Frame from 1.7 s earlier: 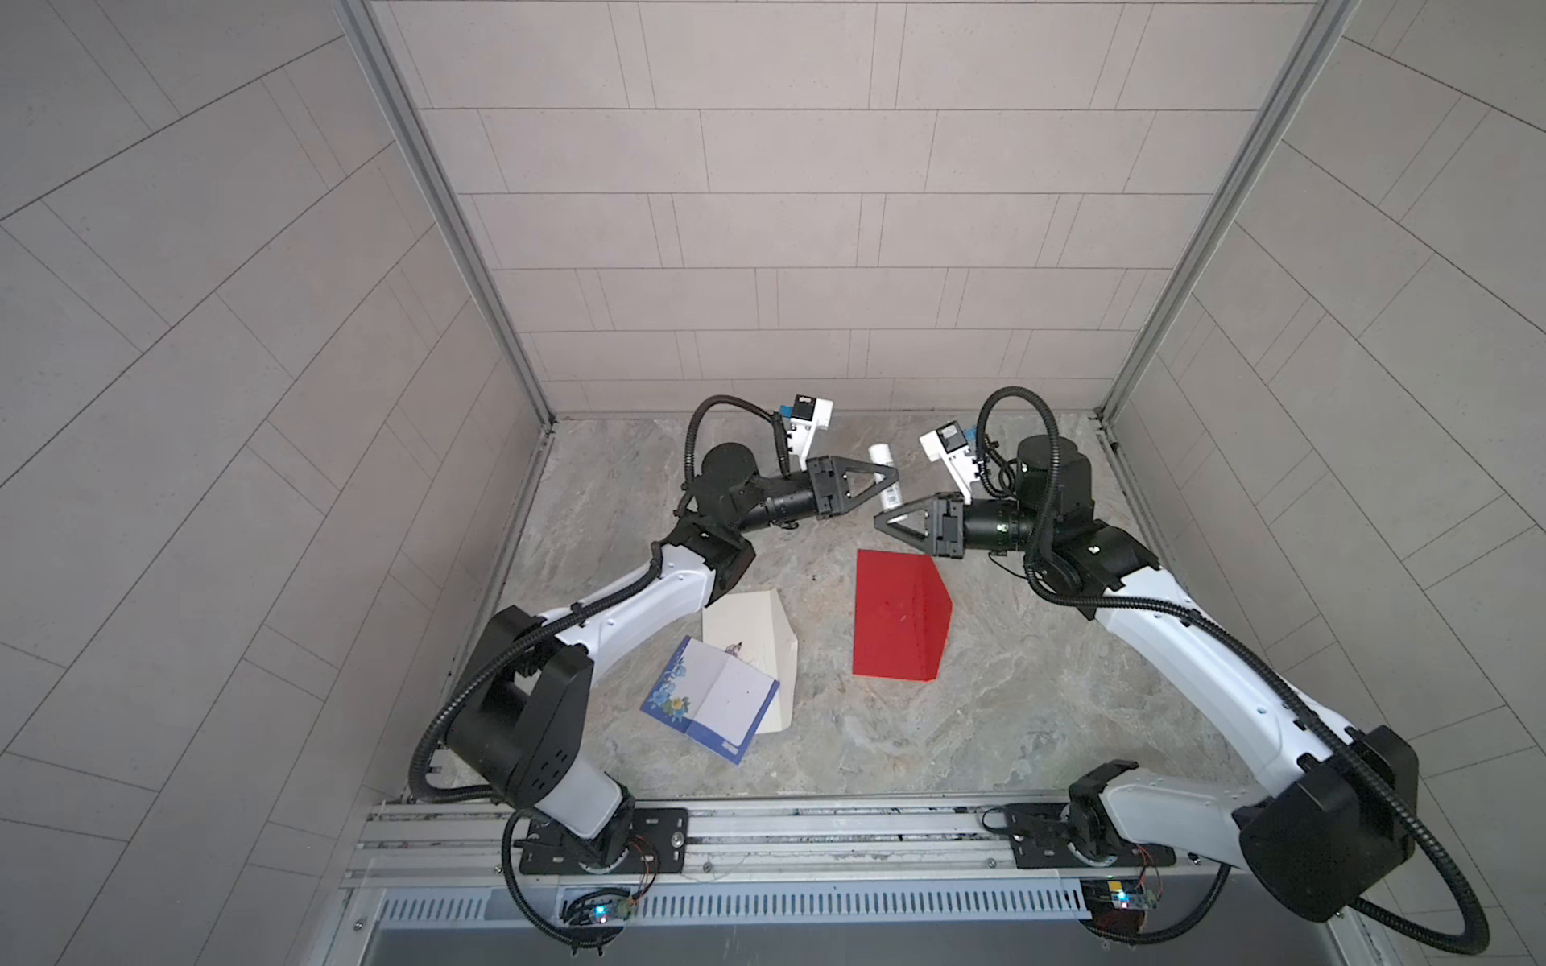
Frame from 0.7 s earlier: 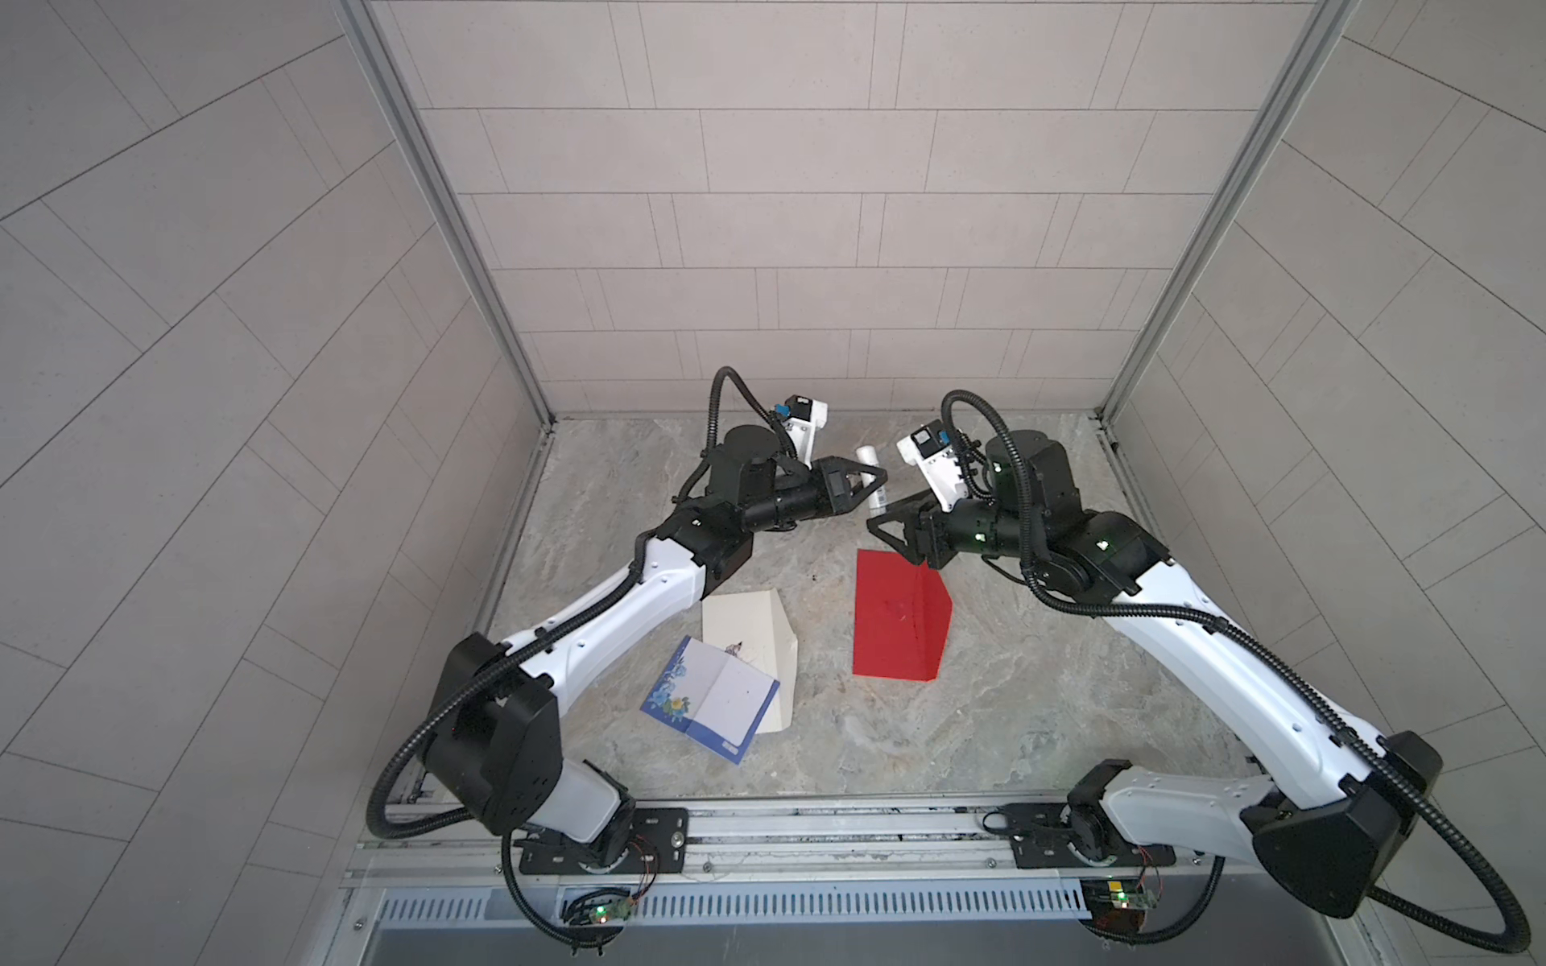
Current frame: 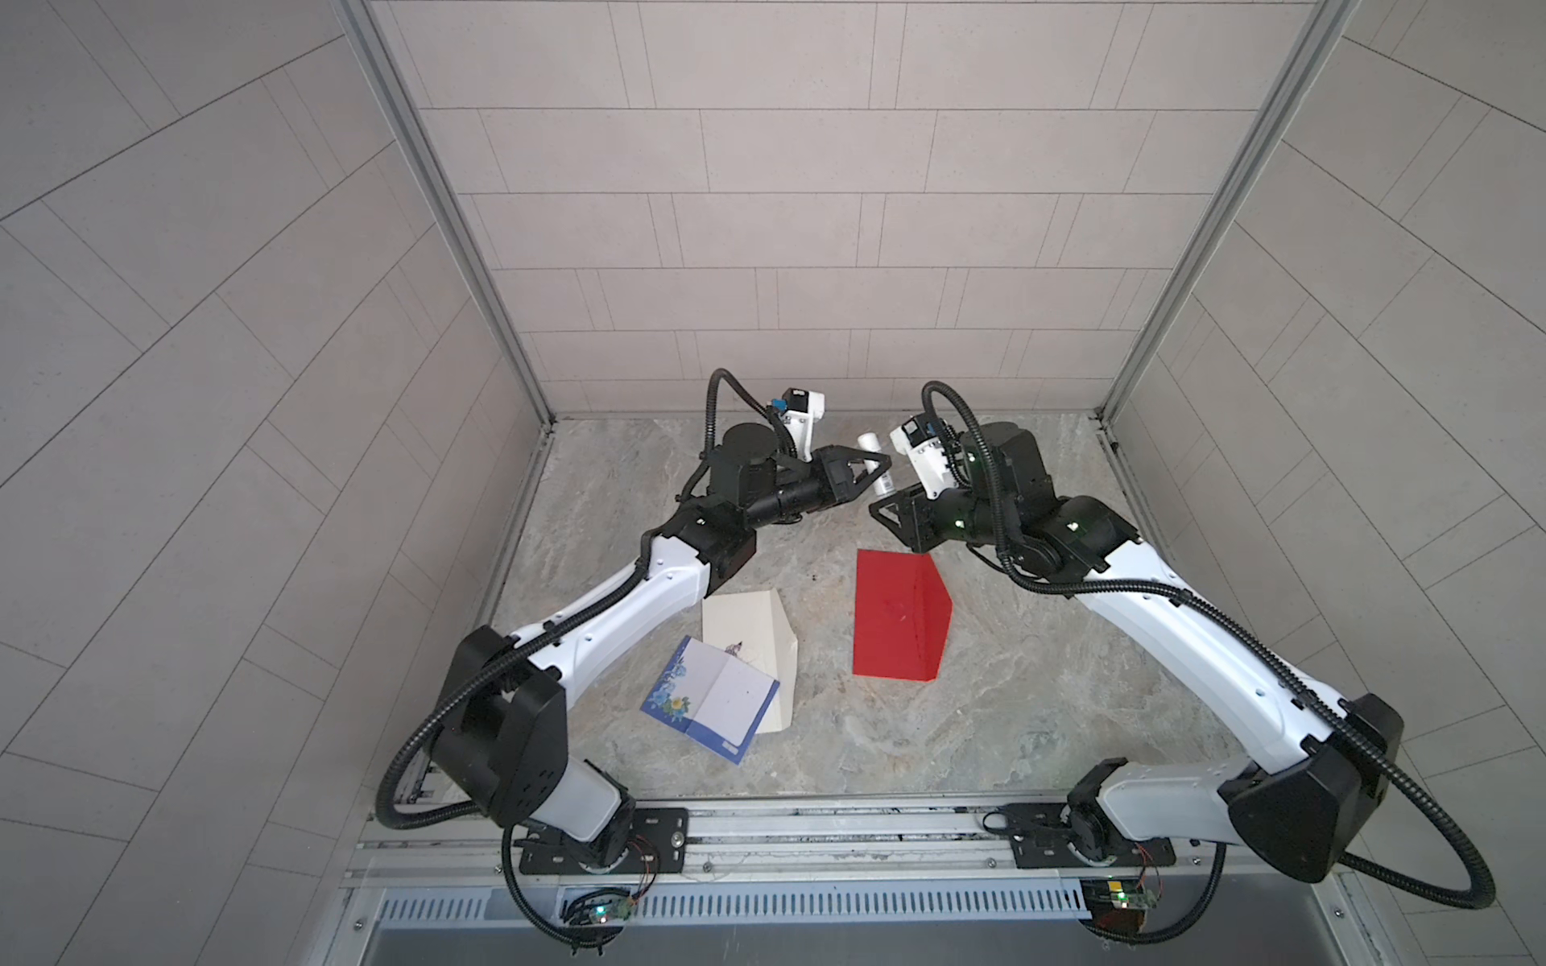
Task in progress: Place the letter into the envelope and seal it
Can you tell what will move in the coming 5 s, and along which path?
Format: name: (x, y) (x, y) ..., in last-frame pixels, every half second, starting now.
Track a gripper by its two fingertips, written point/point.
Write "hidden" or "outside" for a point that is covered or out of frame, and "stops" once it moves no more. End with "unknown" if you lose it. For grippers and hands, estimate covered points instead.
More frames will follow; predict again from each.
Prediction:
left gripper: (891, 456)/(886, 466) (905, 470)/(901, 478) (910, 477)/(907, 484) (902, 474)/(899, 482) (861, 450)/(859, 461) (870, 450)/(869, 460) (880, 445)/(878, 455) (883, 441)/(883, 451) stops
right gripper: (872, 502)/(870, 512) (882, 519)/(881, 528) (908, 517)/(897, 535) (943, 503)/(918, 531) (949, 500)/(952, 512) (942, 474)/(944, 486) (919, 464)/(920, 476) (896, 459)/(896, 470) (892, 455)/(890, 464) stops

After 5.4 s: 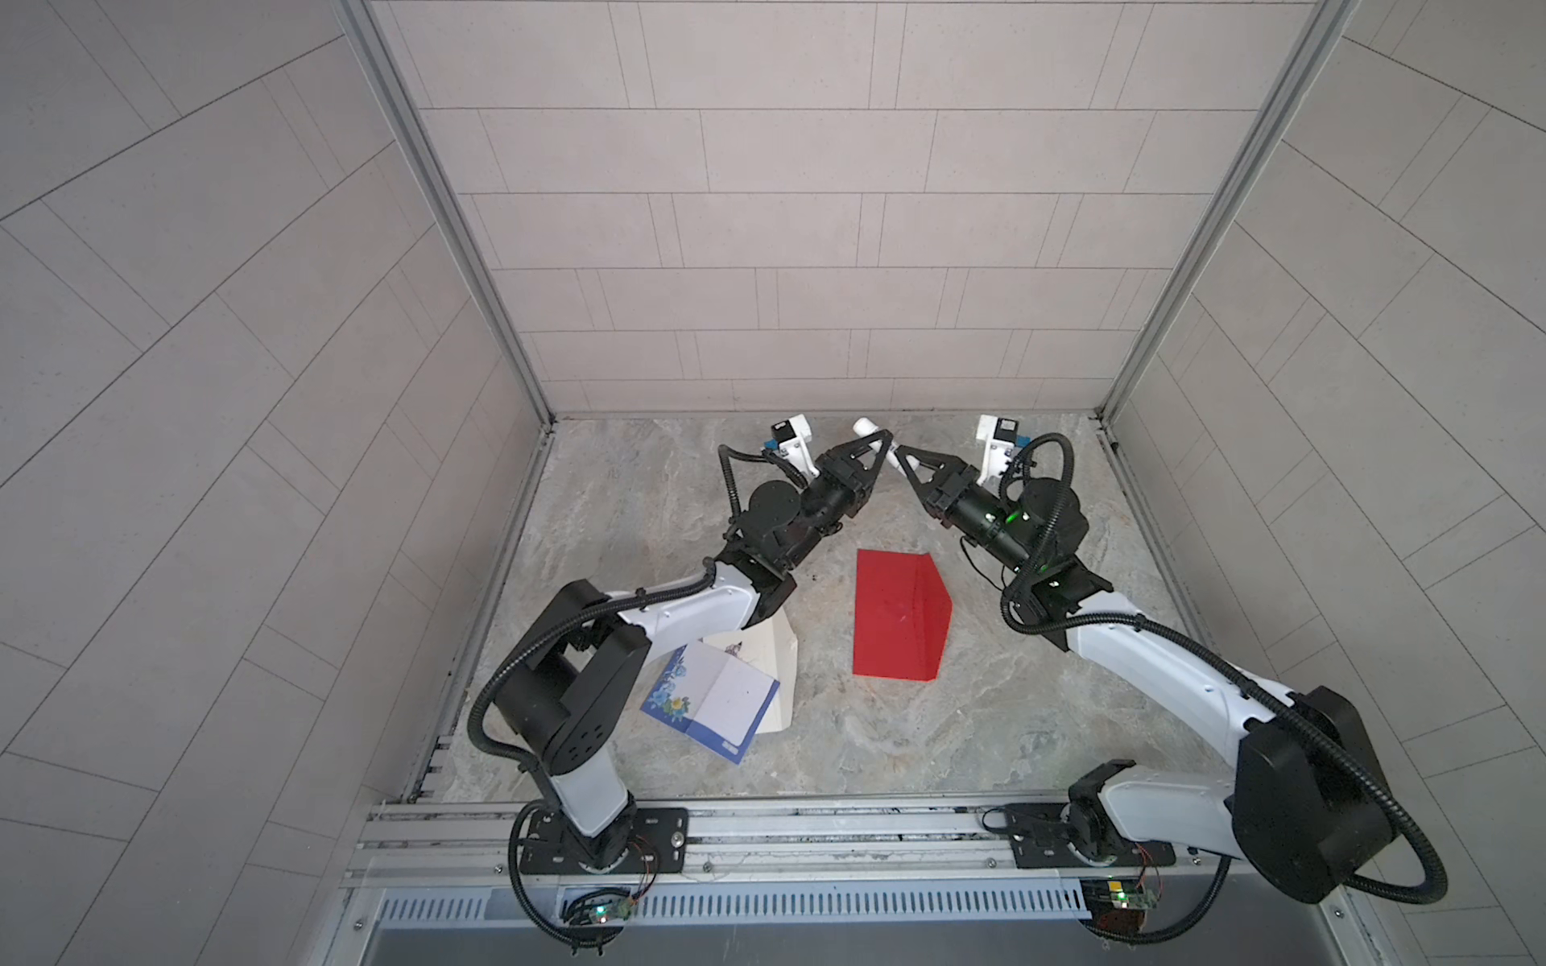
white glue stick: (889, 447) (903, 456) (916, 557) (910, 589) (901, 592) (901, 592) (898, 593) (895, 594) (900, 593) (909, 590) (912, 587)
left gripper: (889, 430)/(891, 440) (877, 447)/(889, 454) (857, 521)/(859, 533) (851, 570)/(851, 581) (868, 601)/(829, 608) (882, 625)/(841, 630) (873, 624)/(846, 628) (865, 623)/(851, 626) (864, 619)/(855, 623) stops
right gripper: (899, 444)/(896, 454) (911, 449)/(908, 459) (911, 554)/(920, 557) (901, 584)/(918, 584) (894, 584)/(911, 584) (894, 580)/(911, 582) (892, 580)/(909, 582) (890, 580)/(907, 582) (894, 583)/(911, 585) stops

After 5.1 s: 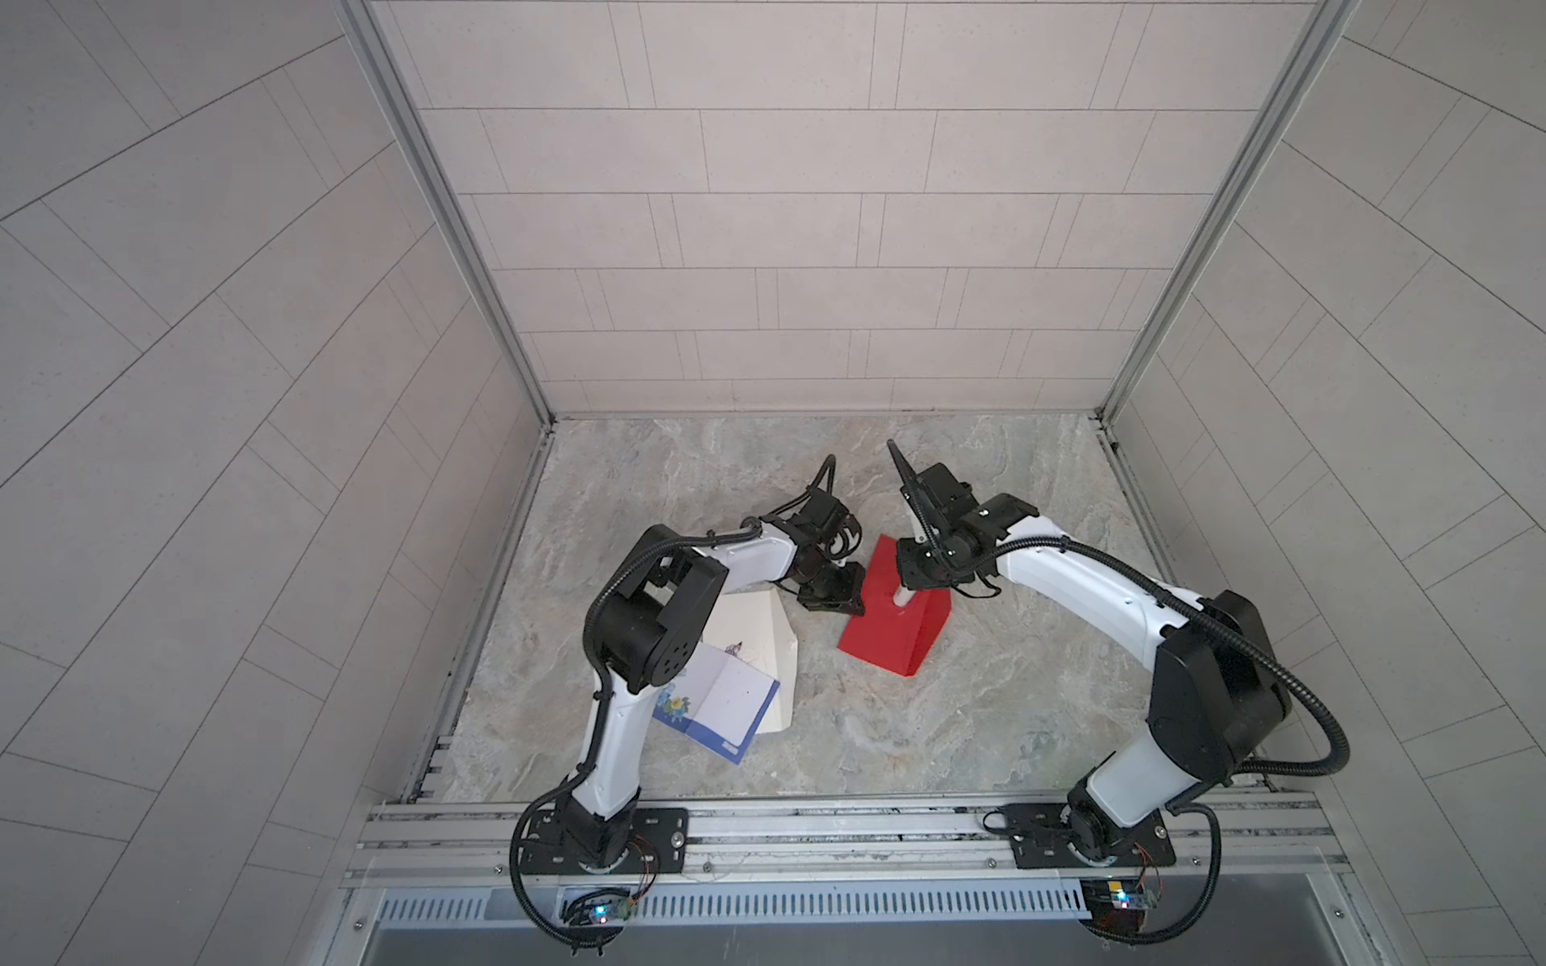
white glue stick: (913, 587) (906, 599) (932, 588) (986, 589) (965, 637) (947, 626) (936, 621) stops
right gripper: (906, 584)/(920, 589) (899, 592)/(916, 597) (928, 577)/(943, 584) (988, 573)/(1002, 584) (964, 616)/(984, 625) (958, 600)/(972, 609) (946, 591)/(955, 598) (923, 589)/(930, 597) (894, 597)/(903, 601) (879, 592)/(889, 599) (875, 606)/(885, 611)

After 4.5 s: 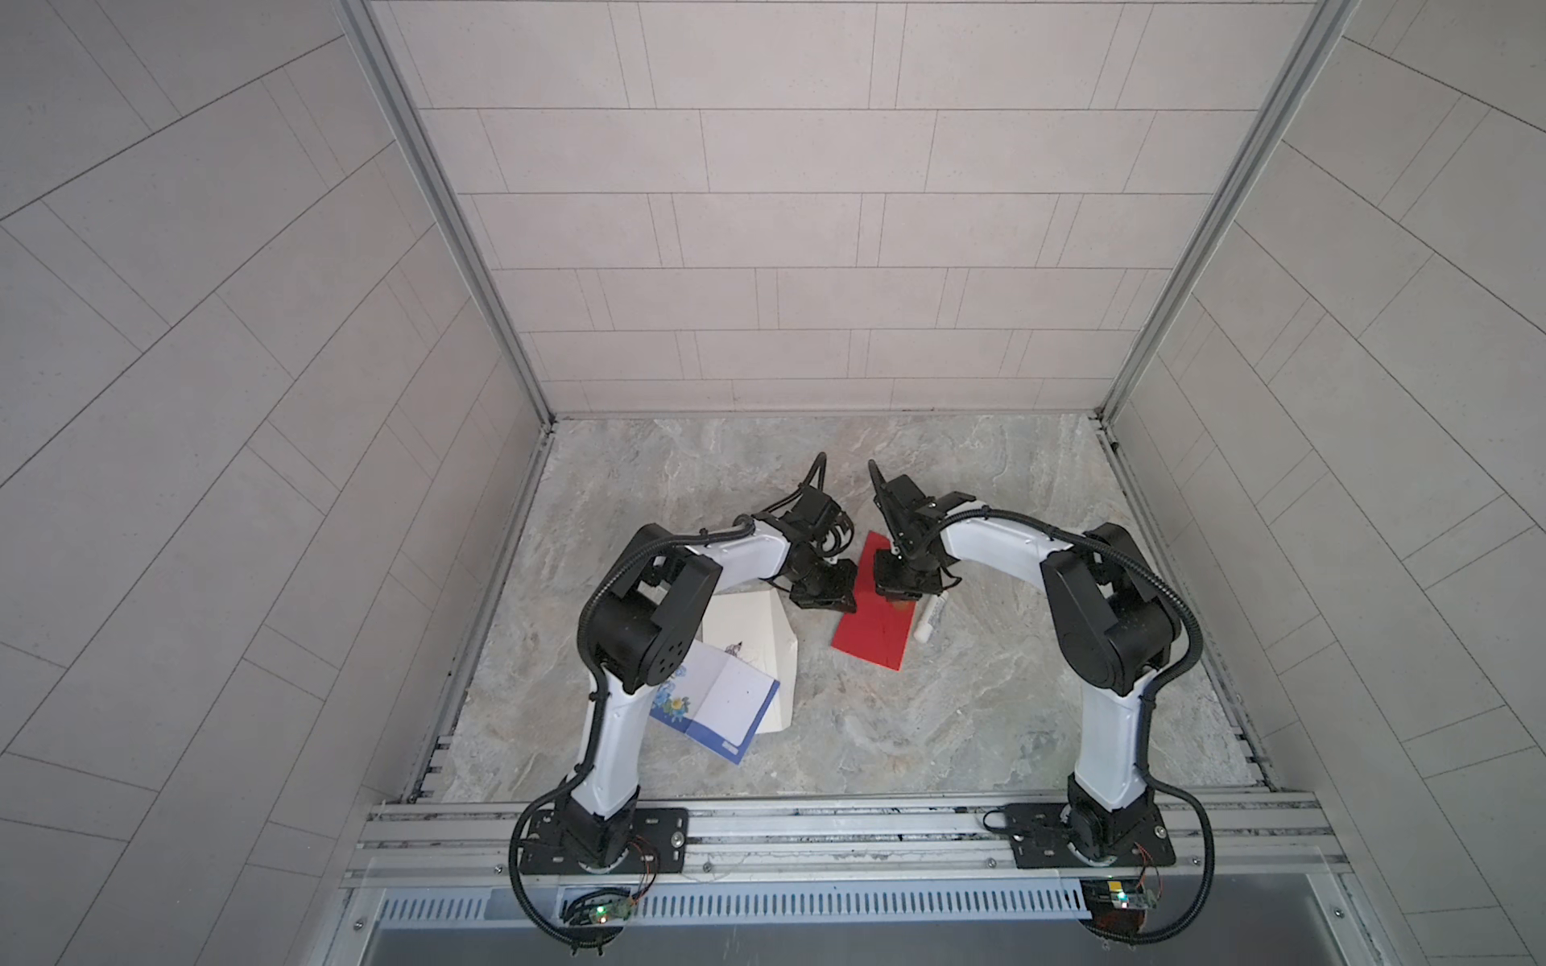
cream envelope: (749, 659) (749, 659) (749, 659) (749, 659) (749, 659) (749, 659) (753, 658) (770, 645) (790, 623) stops
left gripper: (855, 609)/(848, 613) (855, 609)/(848, 613) (855, 609)/(848, 613) (855, 609)/(848, 613) (862, 582)/(855, 590) (827, 583)/(819, 595) (752, 654)/(743, 664) (746, 670)/(736, 677) (754, 675)/(734, 680) (749, 692)/(715, 695) (746, 673)/(730, 678)
right gripper: (879, 592)/(889, 599) (875, 606)/(885, 611) (872, 610)/(883, 614) (870, 611)/(882, 616) (873, 593)/(884, 598) (848, 587)/(860, 597) (797, 628)/(810, 639) (808, 627)/(818, 634) (837, 596)/(847, 604) (858, 582)/(870, 592) (862, 583)/(874, 596)

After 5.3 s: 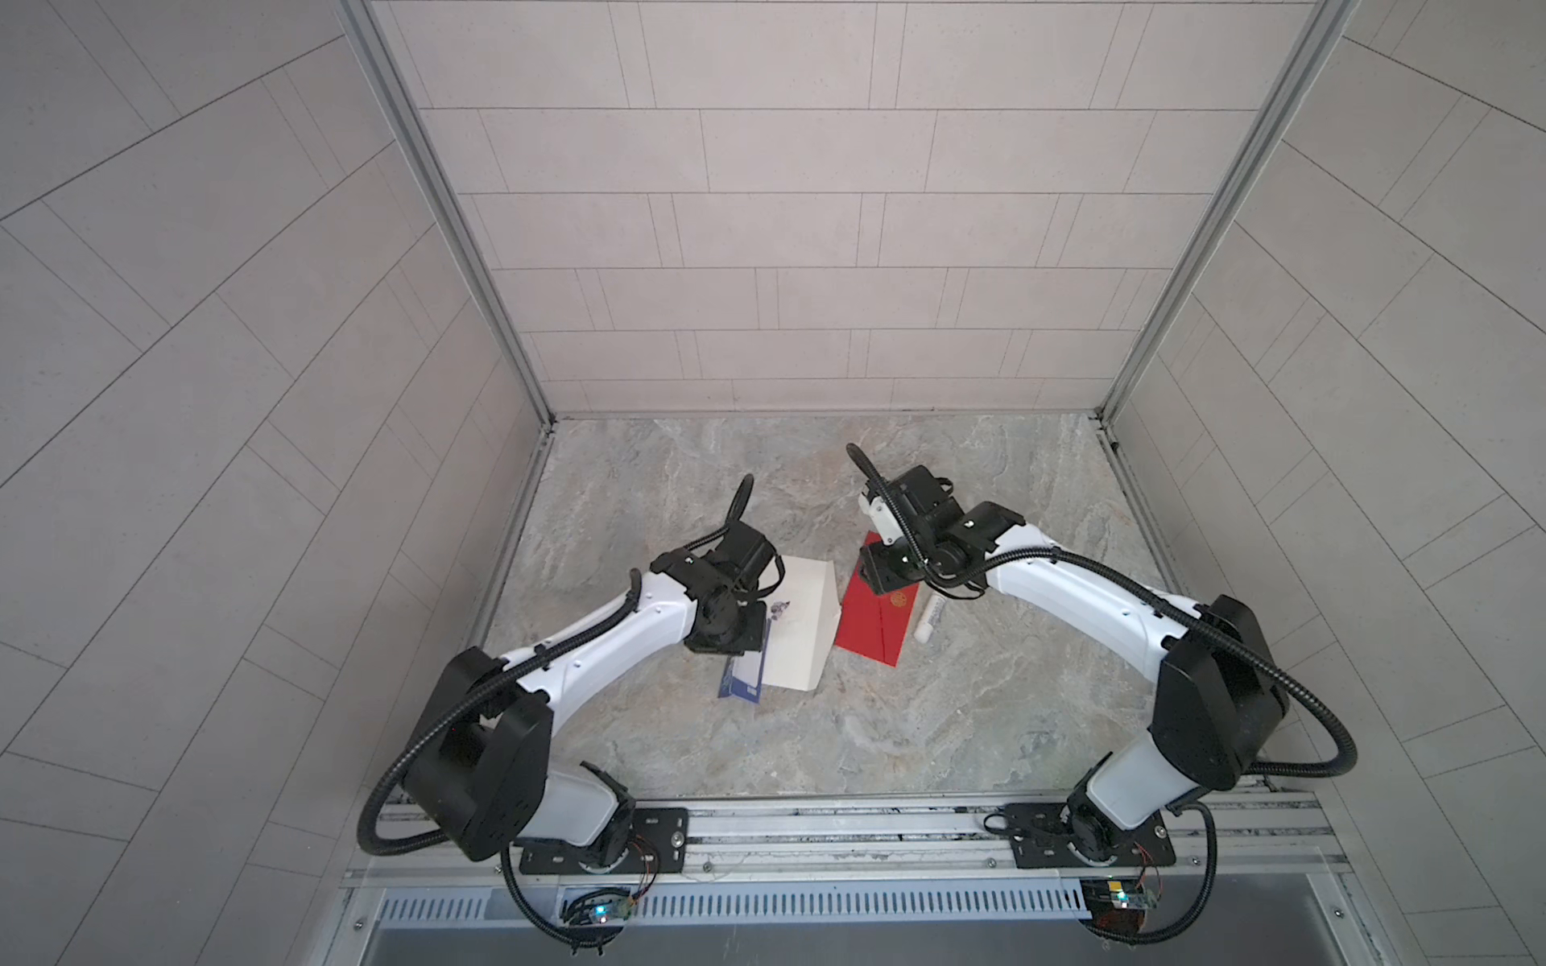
blue-bordered letter: (744, 650) (858, 541) (877, 517) (891, 500) (889, 502) (885, 512) (836, 596) (834, 614) stops
left gripper: (756, 647)/(742, 654) (848, 524)/(843, 534) (863, 503)/(860, 511) (874, 488)/(872, 495) (874, 490)/(872, 497) (871, 500)/(868, 507) (781, 556)/(771, 566) (758, 616)/(730, 627) (776, 630)/(742, 638) (790, 626)/(752, 633) (801, 620)/(762, 628)
right gripper: (862, 582)/(874, 594) (867, 519)/(879, 536) (876, 518)/(881, 529) (883, 514)/(883, 524) (892, 514)/(892, 524) (894, 514)/(894, 522) (842, 594)/(847, 601) (843, 609)/(850, 617) (848, 611)/(858, 618) (839, 609)/(847, 616) (828, 609)/(835, 616)

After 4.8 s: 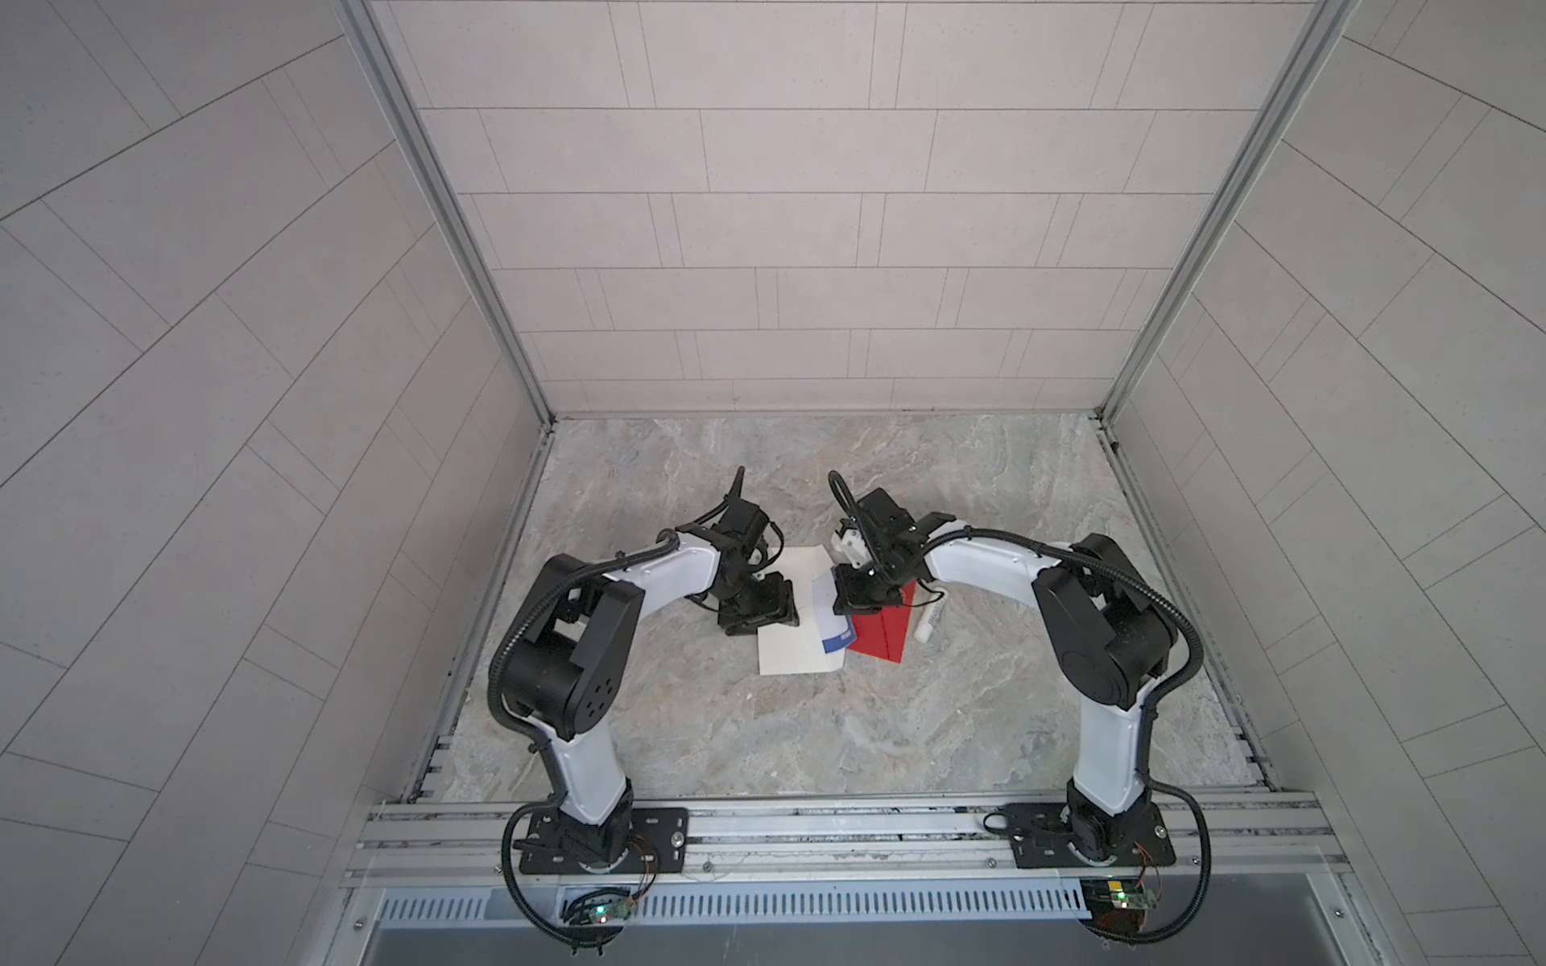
white glue stick: (930, 616) (930, 616) (949, 623) (971, 632) (991, 641) stops
cream envelope: (802, 611) (812, 606) (833, 604) (836, 602) (840, 601) (846, 599) stops
blue-bordered letter: (826, 611) (831, 606) (853, 601) (855, 599) (859, 597) (862, 597) (862, 599) hidden hidden hidden hidden
left gripper: (800, 621)/(758, 630) (802, 618)/(768, 625) (788, 625)/(773, 628) (801, 616)/(785, 620) (814, 606)/(797, 611) (822, 594)/(807, 599) (824, 595)/(807, 600) (828, 600)/(810, 605) (831, 604)/(812, 609) (847, 600)/(829, 603) (863, 596)/(847, 597)
right gripper: (833, 609)/(841, 616) (819, 609)/(826, 616) (824, 604)/(833, 613) (822, 600)/(833, 609) (824, 597)/(836, 607) (837, 599)/(849, 609) (842, 602)/(854, 611) (837, 604)/(849, 613) (850, 592)/(862, 601) (904, 606)/(922, 615) (958, 620)/(981, 629)

